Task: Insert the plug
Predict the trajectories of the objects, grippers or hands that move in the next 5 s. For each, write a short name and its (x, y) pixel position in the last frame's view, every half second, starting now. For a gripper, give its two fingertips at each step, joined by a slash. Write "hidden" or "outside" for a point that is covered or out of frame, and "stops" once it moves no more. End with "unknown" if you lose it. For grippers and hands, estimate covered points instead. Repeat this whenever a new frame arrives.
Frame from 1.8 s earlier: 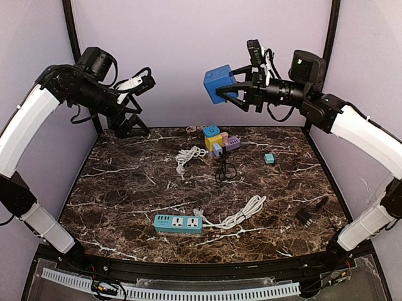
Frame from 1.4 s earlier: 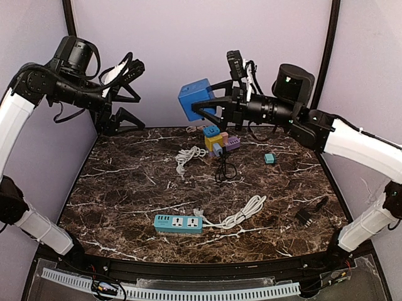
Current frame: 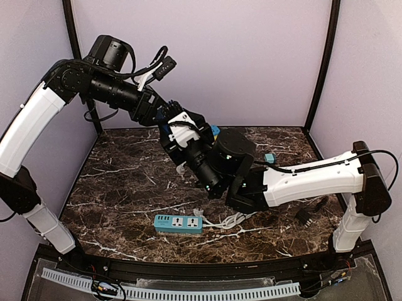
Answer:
blue cube socket: (167, 120) (167, 122) (156, 152) (163, 183) (170, 214) (174, 214) (176, 214) (175, 214) (174, 214) (175, 211) (175, 211)
robot's left gripper: (171, 109)/(179, 118) (171, 110)/(179, 119) (160, 137)/(164, 152) (165, 208)/(157, 225) (175, 205)/(171, 222) (179, 206)/(175, 222) (180, 206)/(177, 221) (178, 213)/(175, 228) (178, 205)/(175, 227) (165, 180)/(169, 206) (105, 176)/(124, 183)
robot's right gripper: (159, 123)/(179, 110) (159, 126)/(182, 110) (197, 161)/(217, 129) (234, 186)/(252, 167) (223, 194)/(240, 176) (221, 195)/(237, 177) (222, 195)/(238, 176) (223, 193)/(238, 174) (227, 184)/(246, 169) (257, 156)/(280, 154) (266, 137)/(285, 129)

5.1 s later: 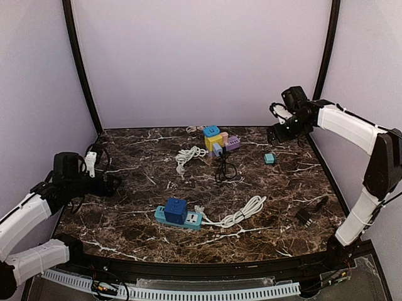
black power adapter: (304, 217) (304, 217) (302, 219) (294, 227) (285, 239) (285, 238) (270, 239) (257, 220) (253, 215) (251, 212) hidden
robot's left gripper: (101, 176)/(121, 181) (95, 171)/(111, 169) (93, 168)/(109, 165) (93, 168)/(108, 165) (93, 167)/(109, 165) (93, 167)/(108, 164) (94, 167)/(109, 164) (93, 166)/(108, 164) (93, 166)/(108, 164) (94, 166)/(108, 164) (103, 161)/(113, 160)
robot's right gripper: (269, 142)/(288, 135) (283, 205)/(301, 202) (287, 220)/(305, 217) (277, 228)/(295, 225) (265, 240)/(288, 234) (270, 246)/(292, 238) (260, 251)/(275, 244) (249, 230)/(265, 223) (236, 219)/(256, 211) (248, 222)/(253, 218) (216, 182)/(223, 176)

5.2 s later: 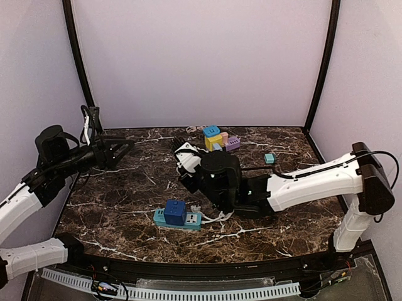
black power adapter: hidden hidden hidden hidden hidden hidden hidden (185, 134) (182, 171) (176, 195) (174, 200)
robot's left gripper: (126, 138)/(133, 142) (150, 142)/(157, 151) (146, 126)/(154, 133) (156, 132)/(163, 140) (160, 143)/(165, 149) (165, 149)/(167, 152) (177, 182)/(175, 188) (192, 154)/(191, 160) (187, 180)/(186, 185) (179, 190)/(178, 195) (178, 197)/(176, 203)
robot's right gripper: (179, 158)/(187, 151) (156, 143)/(165, 136) (154, 138)/(163, 132) (154, 151)/(162, 145) (155, 153)/(163, 147) (156, 161)/(172, 147) (205, 180)/(221, 153) (211, 195)/(226, 171) (208, 199)/(224, 176) (201, 206)/(215, 183) (200, 207)/(214, 184)

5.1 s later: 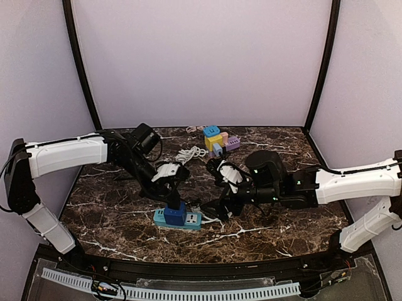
small teal plug: hidden hidden hidden hidden hidden (269, 159) (269, 159) (269, 159) (266, 152) (211, 137) (157, 142)
robot's left gripper: (178, 198)/(176, 203) (176, 199)/(174, 205) (176, 202)/(174, 208) (176, 207)/(175, 212) (174, 188)/(171, 213) (150, 176)/(157, 197) (124, 185)/(137, 190) (120, 181)/(132, 186) (121, 182)/(132, 186) (121, 165)/(128, 165) (133, 152)/(138, 156)
robot's right gripper: (200, 207)/(214, 184) (200, 207)/(214, 184) (199, 206)/(213, 182) (198, 207)/(211, 183) (209, 183)/(227, 167) (256, 144)/(274, 137) (269, 161)/(270, 143) (269, 170)/(267, 155) (269, 164)/(268, 159) (212, 121)/(215, 110) (147, 155)/(150, 144)

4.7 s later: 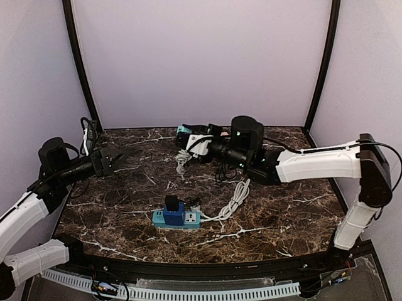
small teal plug: (184, 132) (143, 147) (138, 156) (139, 160) (141, 179) (142, 183) (142, 177) (142, 171) (144, 169) (148, 175) (152, 181)
robot's left gripper: (123, 152)/(129, 153) (134, 153)/(139, 158) (135, 152)/(137, 154) (134, 157)/(136, 159) (137, 173)/(138, 179) (140, 177)/(140, 183) (139, 176)/(139, 183) (140, 176)/(142, 183) (138, 160)/(140, 166) (139, 161)/(140, 167) (140, 170)/(142, 183)
robot's right gripper: (180, 138)/(184, 127) (138, 151)/(142, 139) (130, 162)/(134, 151) (129, 172)/(137, 145) (155, 177)/(157, 144) (146, 185)/(145, 166) (148, 191)/(147, 170) (171, 197)/(174, 174) (149, 184)/(150, 161) (144, 181)/(143, 169) (148, 186)/(147, 179)

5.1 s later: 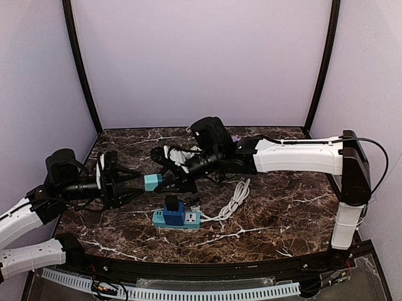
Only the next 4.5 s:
blue cube socket: (174, 213) (174, 213) (174, 213) (174, 213) (174, 213) (174, 214) (171, 207) (187, 189) (198, 182) (199, 182)
teal power strip: (177, 219) (177, 219) (177, 219) (177, 219) (177, 219) (177, 219) (173, 214) (191, 197) (201, 191) (202, 191)
black power adapter: (171, 203) (171, 203) (171, 203) (171, 203) (171, 203) (171, 203) (168, 197) (187, 178) (197, 171) (198, 171)
small teal plug: (153, 182) (151, 184) (149, 185) (145, 185) (134, 185) (131, 185) (131, 183) (149, 191) (171, 189) (181, 186)
robot's left gripper: (141, 174)/(143, 190) (145, 178)/(149, 193) (148, 183)/(149, 188) (142, 182)/(145, 187) (131, 183)/(134, 185) (127, 183)/(131, 186) (127, 183)/(131, 185) (144, 194)/(147, 197) (174, 185)/(177, 190) (180, 183)/(183, 187)
robot's right gripper: (154, 190)/(153, 183) (152, 190)/(151, 183) (151, 194)/(150, 186) (171, 204)/(171, 175) (184, 223)/(189, 199) (177, 225)/(180, 205) (170, 215)/(173, 202) (187, 190)/(197, 181) (192, 190)/(211, 177) (217, 169)/(219, 145)

